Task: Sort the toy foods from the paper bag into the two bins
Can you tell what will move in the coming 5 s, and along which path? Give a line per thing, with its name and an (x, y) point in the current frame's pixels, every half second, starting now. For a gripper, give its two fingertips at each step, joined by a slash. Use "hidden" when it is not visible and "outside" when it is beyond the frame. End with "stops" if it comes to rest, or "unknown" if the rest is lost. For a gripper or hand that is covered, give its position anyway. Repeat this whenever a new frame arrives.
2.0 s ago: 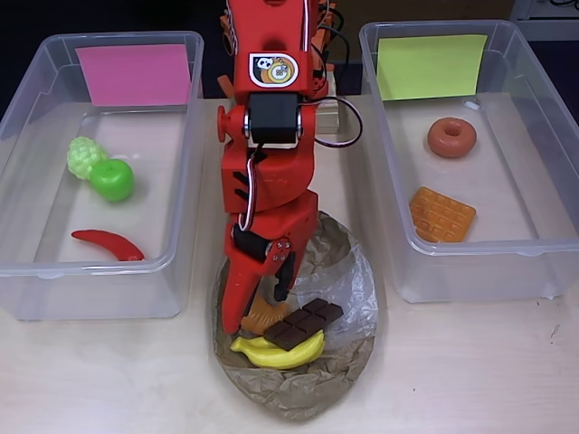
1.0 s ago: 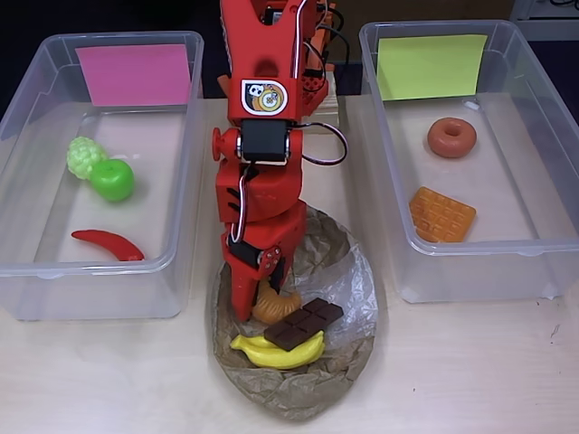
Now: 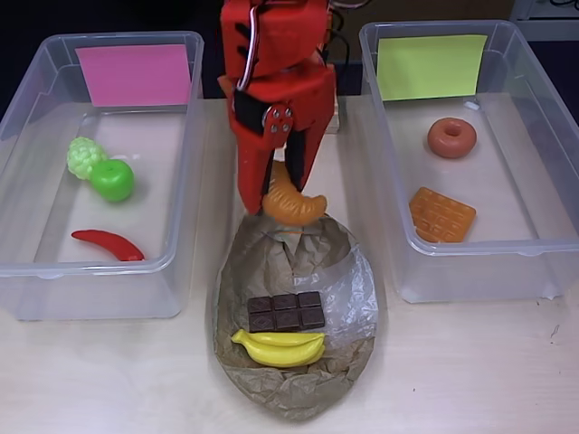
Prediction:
toy croissant: (292, 198) (393, 109) (438, 106) (424, 152) (422, 161) stops
yellow toy bananas: (281, 348) (281, 348) (281, 348) (281, 348) (281, 348) (281, 348) (281, 348) (281, 348) (283, 346) (291, 334) (300, 322)
toy chocolate bar: (286, 312) (286, 312) (286, 312) (286, 312) (286, 312) (286, 312) (286, 312) (286, 312) (286, 310) (289, 299) (292, 287)
gripper: (293, 194)/(271, 204) (395, 112)/(373, 119) (442, 109)/(417, 115) (462, 122)/(415, 136) (463, 127)/(429, 140) (365, 182)/(336, 194) (317, 256)/(284, 283) (316, 314)/(284, 353) (315, 332)/(284, 371) (307, 344)/(289, 364) (302, 334)/(296, 340)

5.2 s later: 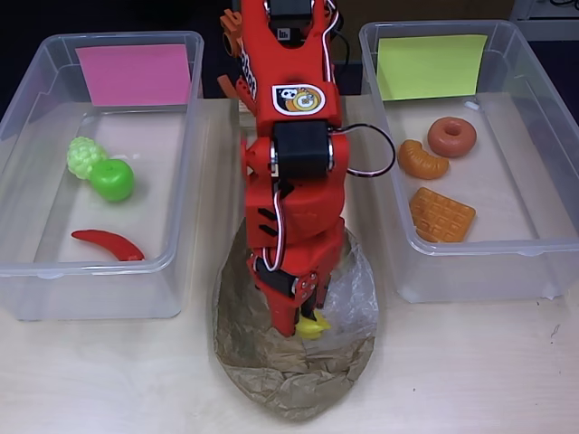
yellow toy bananas: (303, 317) (279, 259) (200, 177) (134, 181) (91, 225) (61, 206) (55, 203) stops
red toy chili pepper: (112, 244) (112, 244) (112, 244) (112, 246) (120, 248) (137, 247) stops
gripper: (303, 316)/(299, 321) (278, 261)/(274, 265) (208, 176)/(202, 178) (116, 144)/(106, 143) (106, 149)/(64, 143) (114, 152)/(72, 145) (200, 179)/(160, 179) (289, 229)/(263, 246) (318, 262)/(291, 293) (315, 273)/(289, 310) (313, 273)/(297, 294)

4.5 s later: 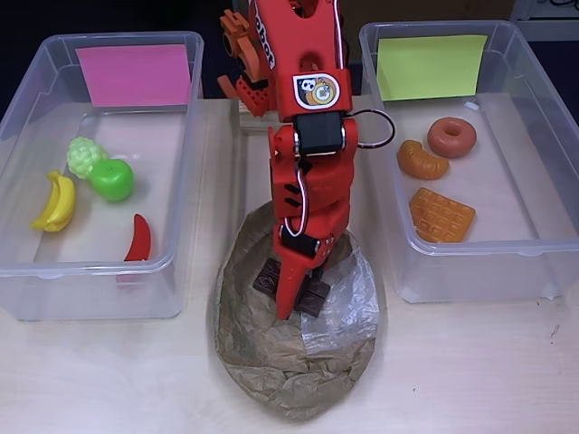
toy chocolate bar: (291, 288) (293, 280) (295, 272) (350, 166) (424, 112) (471, 133) (486, 163) (485, 190) (481, 202) stops
gripper: (315, 273)/(289, 310) (313, 273)/(297, 294) (310, 274)/(295, 297) (353, 162)/(333, 181) (441, 109)/(417, 120) (484, 143)/(462, 150) (511, 168)/(487, 174) (525, 175)/(479, 190) (497, 150)/(466, 157) (405, 109)/(405, 109) (351, 151)/(351, 151)

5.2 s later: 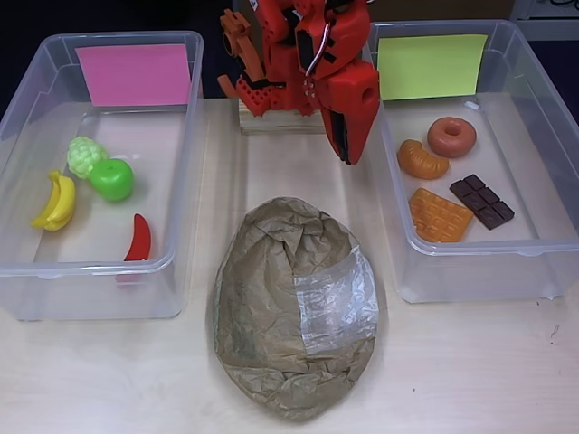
gripper: (349, 163)/(349, 163) (328, 196)/(328, 196) (307, 199)/(307, 199) (287, 191)/(287, 191) (276, 178)/(276, 178) (272, 177)/(272, 177) stops

